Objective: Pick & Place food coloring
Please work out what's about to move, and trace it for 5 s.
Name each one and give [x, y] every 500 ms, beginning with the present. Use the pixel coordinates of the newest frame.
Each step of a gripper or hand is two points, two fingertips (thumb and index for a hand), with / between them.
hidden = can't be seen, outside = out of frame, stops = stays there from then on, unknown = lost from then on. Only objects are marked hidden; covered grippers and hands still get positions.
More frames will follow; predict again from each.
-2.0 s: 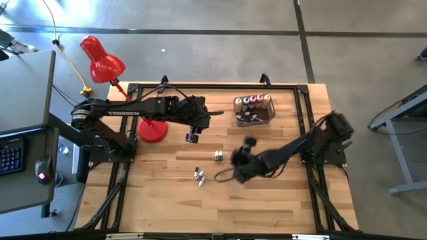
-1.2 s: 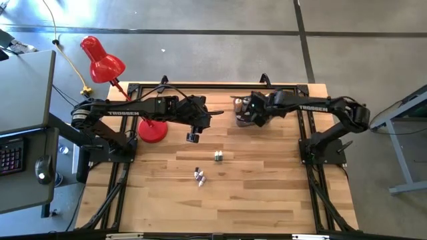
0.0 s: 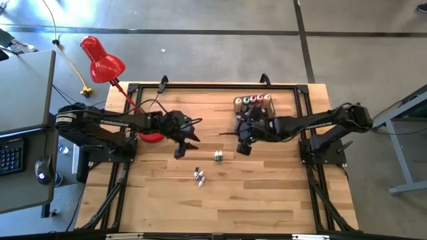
small green food coloring bottle: [217, 156] [217, 156] [217, 156] [216, 155] [214, 151] [215, 146] stops
robot's left gripper: [200, 141]/[198, 148] [195, 149]/[195, 156] [196, 149]/[195, 155] [196, 149]/[195, 155] [196, 148]/[195, 155] [196, 146]/[196, 152] [201, 139]/[202, 146] [200, 132]/[202, 138] [206, 135]/[206, 142] [212, 139]/[212, 146] [215, 141]/[215, 147]
robot's right gripper: [236, 133]/[238, 127] [223, 155]/[222, 148] [221, 160]/[218, 154] [222, 160]/[219, 154] [222, 159]/[220, 153] [222, 159]/[221, 157] [247, 120]/[248, 118] [257, 112]/[258, 110] [257, 109]/[261, 103] [254, 113]/[258, 107] [253, 120]/[257, 114]

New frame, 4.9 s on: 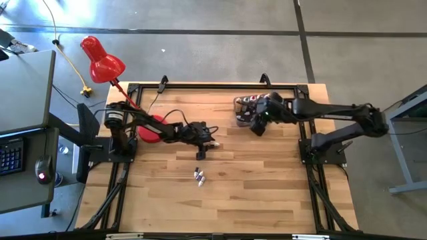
small green food coloring bottle: [215, 145] [215, 144] [228, 130] [240, 116] [245, 111] stops
robot's left gripper: [215, 141]/[215, 148] [216, 142]/[216, 145] [232, 133]/[232, 136] [249, 111]/[250, 114] [245, 107]/[248, 113] [233, 108]/[233, 117] [203, 154]/[202, 163] [192, 163]/[195, 170] [196, 165]/[199, 171] [192, 159]/[194, 167] [153, 146]/[158, 152]
robot's right gripper: [252, 116]/[257, 110] [251, 140]/[254, 134] [258, 156]/[260, 150] [265, 173]/[267, 167] [265, 174]/[267, 168] [262, 168]/[264, 160] [254, 145]/[257, 138] [252, 139]/[255, 132] [248, 138]/[251, 131] stops

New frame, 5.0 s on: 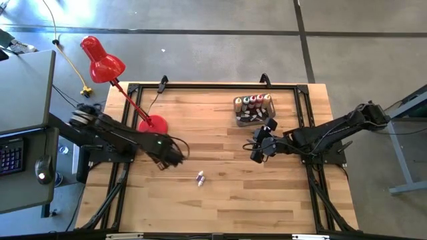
small black food coloring bottle: hidden hidden hidden hidden [206, 130] [229, 119] [249, 111] [250, 114] stops
small purple food coloring bottle: [199, 176] [199, 176] [199, 176] [199, 176] [199, 176] [199, 176] [199, 176] [199, 176] [199, 176] [199, 173] [195, 168]
robot's left gripper: [153, 146]/[158, 152] [151, 148]/[156, 153] [155, 154]/[160, 158] [156, 155]/[158, 157] [192, 145]/[194, 147] [233, 114]/[234, 118] [244, 106]/[246, 112] [220, 98]/[221, 105] [189, 81]/[192, 89] stops
robot's right gripper: [247, 140]/[250, 133] [247, 139]/[250, 133] [247, 139]/[250, 132] [247, 139]/[250, 132] [247, 139]/[250, 132] [256, 154]/[259, 148] [258, 157]/[261, 150] [244, 151]/[245, 143] [209, 180]/[205, 173] [202, 185]/[199, 180] [208, 177]/[206, 175]

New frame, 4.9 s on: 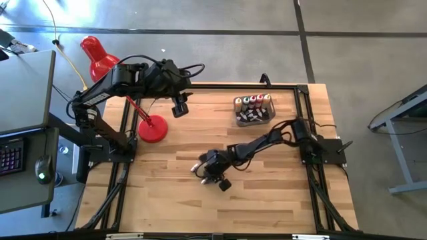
small purple food coloring bottle: [206, 180] hidden hidden hidden hidden [243, 117] stops
small purple food coloring bottle: [195, 167] [196, 169] [196, 170] [196, 170] hidden hidden hidden hidden [244, 108] [245, 109] [246, 111]
robot's left gripper: [190, 84]/[193, 92] [190, 80]/[192, 89] [191, 79]/[193, 88] [190, 82]/[193, 90] [193, 140]/[195, 147] [196, 163]/[198, 169] [196, 165]/[199, 169] [203, 161]/[203, 162] [238, 114]/[239, 115] [245, 101]/[247, 104] [236, 98]/[237, 101]
robot's right gripper: [205, 181]/[203, 178] [232, 122]/[232, 118] [247, 117]/[248, 113] [245, 112]/[248, 105] [238, 111]/[241, 105] [241, 122]/[245, 116] [243, 122]/[246, 116] [243, 123]/[247, 117] [276, 139]/[280, 135] [277, 133]/[281, 129] [274, 131]/[278, 126]

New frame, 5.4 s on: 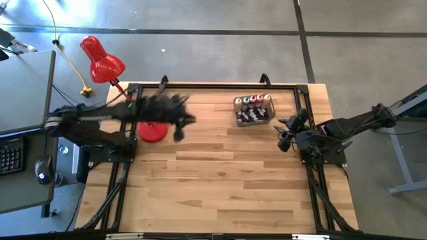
robot's left gripper: [197, 115]/[198, 117] [171, 129]/[171, 131] [169, 129]/[170, 131] [170, 132]/[170, 134] stops
robot's right gripper: [274, 126]/[278, 121] [274, 135]/[276, 128] [272, 140]/[273, 133] [273, 156]/[271, 149] [273, 155]/[271, 147] [271, 146]/[271, 139] stops

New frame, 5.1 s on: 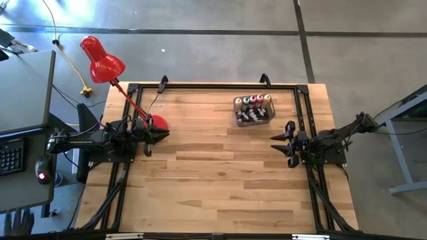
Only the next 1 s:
gloved human hand: [2, 232]/[9, 211] [6, 183]/[16, 168] [33, 163]/[42, 159]

